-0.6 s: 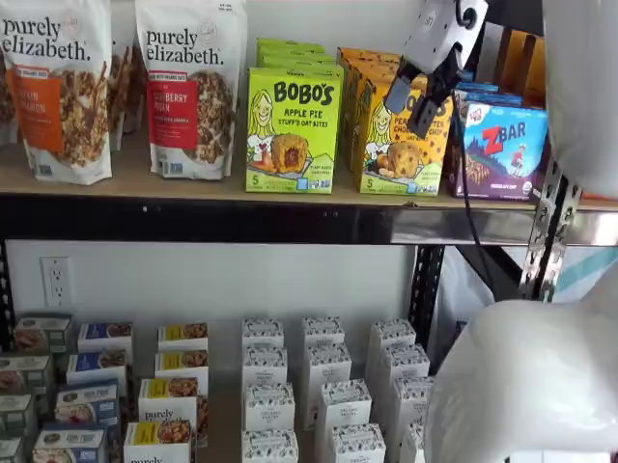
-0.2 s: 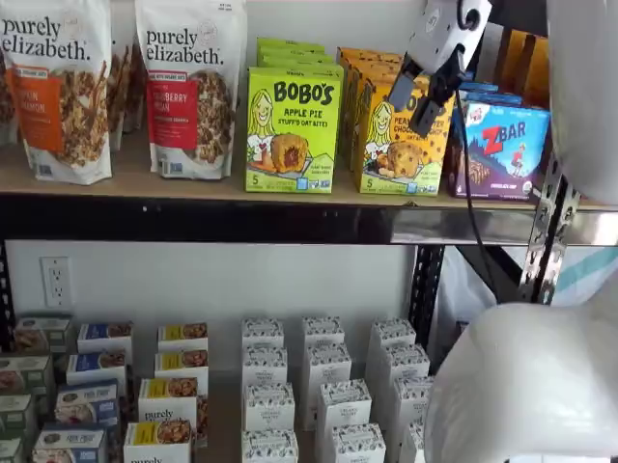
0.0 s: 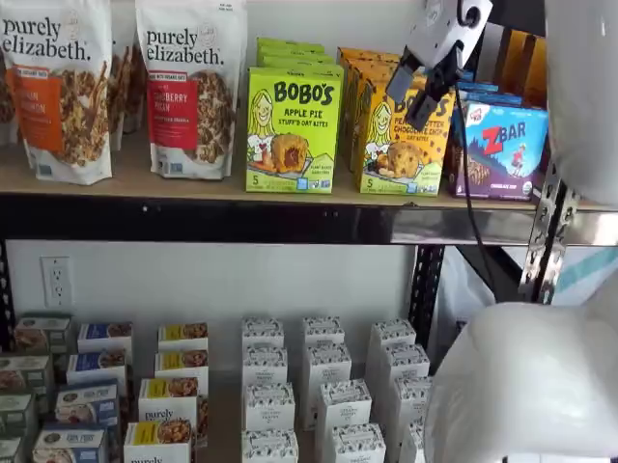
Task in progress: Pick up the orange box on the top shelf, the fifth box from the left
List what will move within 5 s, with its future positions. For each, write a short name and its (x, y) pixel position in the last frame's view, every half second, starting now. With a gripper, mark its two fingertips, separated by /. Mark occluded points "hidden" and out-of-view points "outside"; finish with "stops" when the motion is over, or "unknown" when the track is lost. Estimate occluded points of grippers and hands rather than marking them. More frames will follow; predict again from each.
robot gripper: (394, 97)/(414, 125) (398, 82)/(414, 115) (403, 66)/(413, 105) (407, 53)/(412, 97) (407, 54)/(413, 97) (408, 59)/(417, 100) (412, 69)/(427, 106) (419, 81)/(437, 113) (423, 94)/(439, 122) (425, 104)/(441, 130) (422, 108)/(438, 132)

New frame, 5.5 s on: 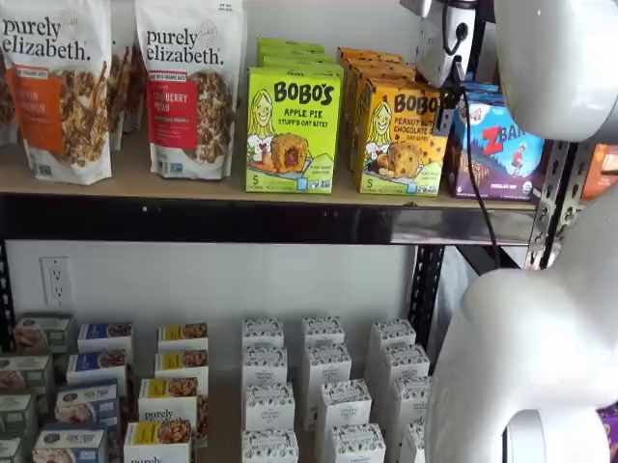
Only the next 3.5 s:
orange Bobo's peanut butter chocolate chip box: (404, 137) (404, 137) (405, 137) (405, 137) (405, 137) (409, 135) (415, 132) (420, 129)
robot gripper: (423, 111)/(440, 134) (425, 121)/(435, 137) (425, 122)/(434, 137) (423, 121)/(431, 136) (420, 121)/(429, 135) (425, 118)/(435, 132) (432, 114)/(442, 129) (437, 111)/(448, 126)

